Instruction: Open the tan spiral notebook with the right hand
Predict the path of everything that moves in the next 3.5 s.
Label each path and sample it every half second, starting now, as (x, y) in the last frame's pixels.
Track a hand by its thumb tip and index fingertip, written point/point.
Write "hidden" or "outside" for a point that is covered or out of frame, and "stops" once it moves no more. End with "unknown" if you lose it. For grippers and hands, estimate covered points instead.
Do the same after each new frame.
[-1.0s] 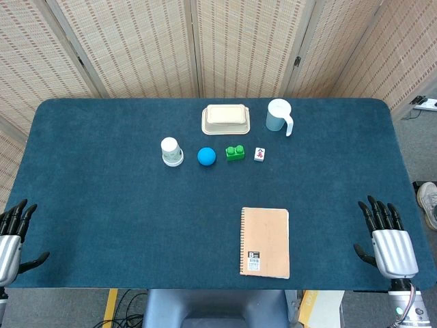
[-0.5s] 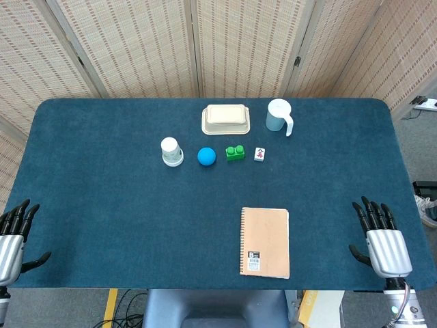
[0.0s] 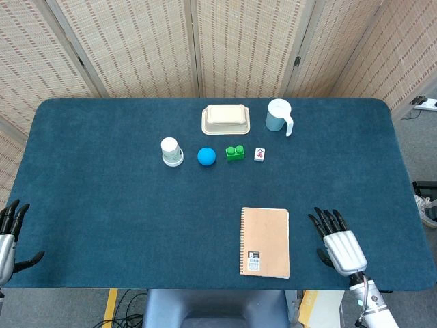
tan spiral notebook: (264, 243) (264, 243) (264, 243) (264, 242) (261, 242) (250, 240) (234, 239) (228, 238)
left robot hand: (44, 252)/(29, 204) (44, 252)/(29, 204) (40, 252)/(23, 204) (35, 251)/(15, 204) (33, 251)/(12, 203) (31, 250)/(8, 202) outside outside
right robot hand: (318, 249)/(309, 215) (308, 250)/(297, 217) (298, 243)/(287, 211) (290, 242)/(278, 210) (286, 241)/(274, 208) (265, 236)/(251, 203) (224, 222)/(206, 192) (228, 212)/(210, 181)

